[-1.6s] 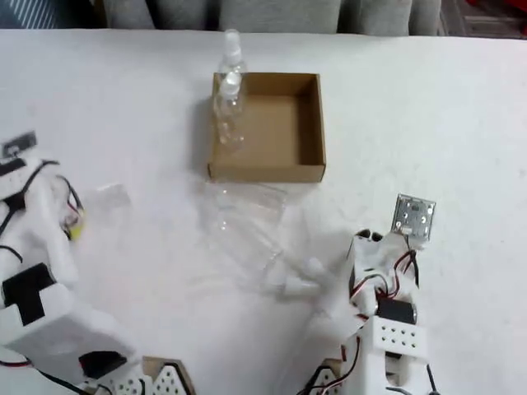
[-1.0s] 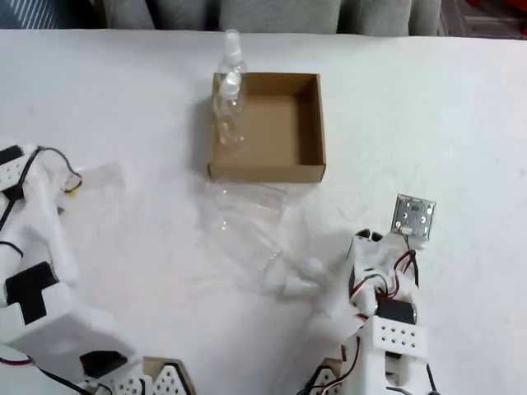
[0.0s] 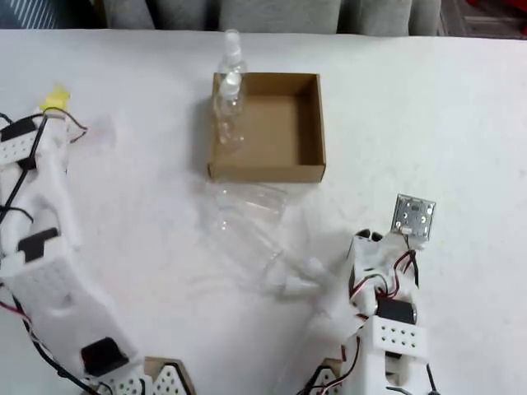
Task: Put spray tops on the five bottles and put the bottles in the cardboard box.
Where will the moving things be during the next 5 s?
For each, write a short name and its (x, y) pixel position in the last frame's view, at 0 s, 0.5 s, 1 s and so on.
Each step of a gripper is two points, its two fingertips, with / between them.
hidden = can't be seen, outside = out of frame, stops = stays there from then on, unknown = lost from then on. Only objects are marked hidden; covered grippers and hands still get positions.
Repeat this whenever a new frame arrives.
clear plastic bottle: (86, 131) (96, 147) (106, 162) (117, 178) (129, 193) (141, 208) (157, 214) (165, 215) (165, 215) (165, 212) (165, 207)
left gripper: (61, 86)/(54, 136) (86, 115)/(68, 148) (110, 144)/(81, 160) (131, 165)/(96, 172) (148, 181)/(112, 184) (165, 196)/(128, 197) (178, 202)/(137, 203) (184, 204)/(140, 206) (189, 204)/(144, 211) (193, 198)/(146, 207) (196, 188)/(146, 196)

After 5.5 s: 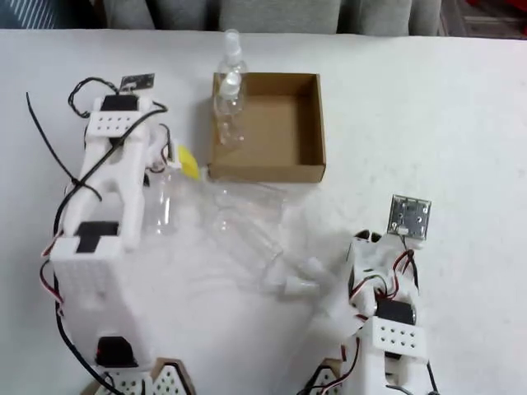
clear plastic bottle: (165, 202) (163, 201) (162, 200) (162, 199) (158, 207) (155, 217) (152, 225) stops
white spray top with tube: (323, 321) (323, 321) (323, 321) (323, 321) (322, 320) (321, 319) (320, 317) (318, 314) (317, 304) stops
white spray top with tube: (310, 267) (310, 267) (310, 267) (310, 267) (310, 267) (310, 267) (310, 267) (310, 267) (305, 258) (301, 253) (300, 252)
left gripper: (198, 178)/(147, 185) (201, 180)/(147, 183) (193, 185)/(149, 182) (186, 189)/(150, 181) (182, 195)/(147, 188) (179, 202)/(144, 196) (177, 208)/(141, 203) stops
right gripper: (367, 230)/(373, 233) (367, 230)/(373, 233) (367, 230)/(373, 233) (367, 230)/(373, 233) (364, 243)/(370, 245) (360, 259)/(367, 260) (353, 274)/(362, 275) (336, 289)/(349, 288) (326, 282)/(347, 280) (321, 277)/(347, 275) (312, 287)/(339, 283)

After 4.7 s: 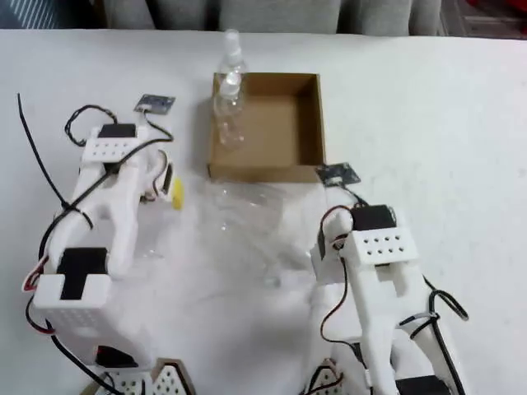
white spray top with tube: (319, 302) (319, 302) (318, 302) (317, 295) (316, 274) hidden hidden hidden hidden hidden hidden
right gripper: (319, 280)/(346, 277) (308, 291)/(334, 287) (307, 294)/(331, 290) (306, 298)/(324, 294) (318, 278)/(335, 276) (358, 272)/(374, 273) (398, 265)/(413, 269) (428, 259)/(443, 266) (418, 254)/(433, 261) (410, 251)/(425, 258) (418, 246)/(433, 253)

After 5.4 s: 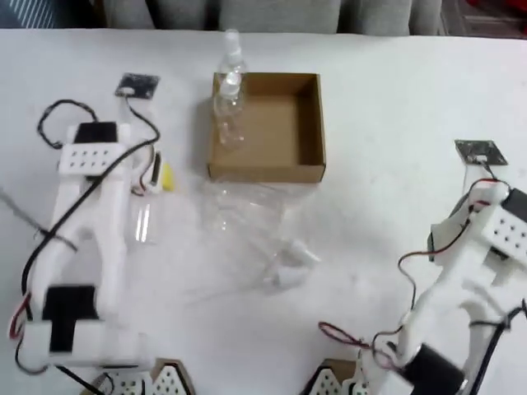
clear plastic bottle: (146, 209) (167, 200) (188, 183) (194, 184) (196, 194) (198, 200) stops
white spray top with tube: hidden hidden (406, 97) (324, 71) (243, 75) (201, 78) (192, 86) (191, 113) (194, 155) (198, 162) (198, 162)
left gripper: (171, 189)/(132, 186) (202, 165)/(160, 158) (222, 176)/(179, 162) (226, 180)/(182, 161) (225, 187)/(180, 168) (227, 192)/(183, 172) stops
right gripper: (431, 239)/(447, 246) (441, 218)/(459, 224) (400, 112)/(427, 114) (302, 66)/(342, 59) (220, 76)/(260, 60) (178, 78)/(215, 60) (170, 84)/(203, 67) (172, 112)/(202, 96) (177, 153)/(209, 134) (178, 149)/(225, 120) (180, 125)/(195, 115)

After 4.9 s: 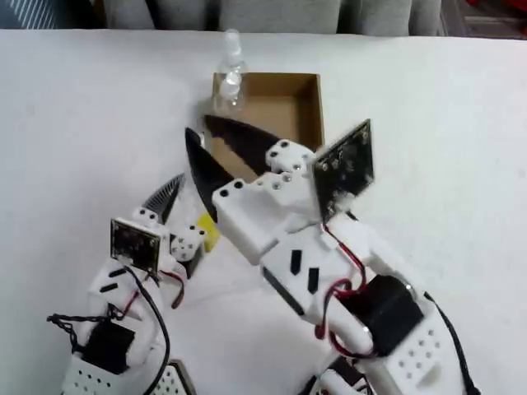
clear plastic bottle: (198, 202) (199, 202) (200, 201) (198, 194) (197, 187) (192, 169) (211, 137) (231, 121) (231, 126) (231, 131) (228, 134)
white spray top with tube: (198, 162) (198, 164) (197, 166) (193, 162) (190, 159) (176, 152) (207, 105) (231, 88) (231, 93) (231, 98) (228, 101)
left gripper: (228, 193)/(185, 173) (229, 194)/(186, 173) (229, 192)/(186, 172) (229, 183)/(180, 166) (228, 175)/(175, 160) (224, 161)/(161, 151) (245, 114)/(192, 102) (260, 102)/(217, 91) (259, 108)/(218, 98) (257, 113)/(219, 105) (254, 117)/(217, 109)
right gripper: (186, 128)/(204, 115) (175, 132)/(184, 126) (208, 159)/(218, 154) (268, 177)/(276, 175) (327, 195)/(335, 196) (366, 213)/(372, 216) (375, 211)/(381, 214) stops

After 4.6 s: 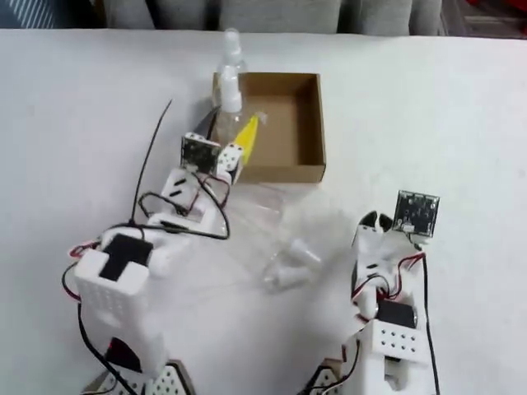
clear plastic bottle: (231, 132) (228, 135) (225, 137) (221, 139) (220, 141) (218, 145) stops
white spray top with tube: (231, 99) (228, 101) (225, 104) (222, 106) (221, 109) (219, 114) (218, 115) (218, 116) (219, 116) (218, 116) (214, 115)
left gripper: (257, 114)/(219, 106) (254, 117)/(216, 109) (251, 120)/(213, 112) (248, 123)/(210, 115) (247, 125)/(209, 117) (245, 127)/(207, 120) stops

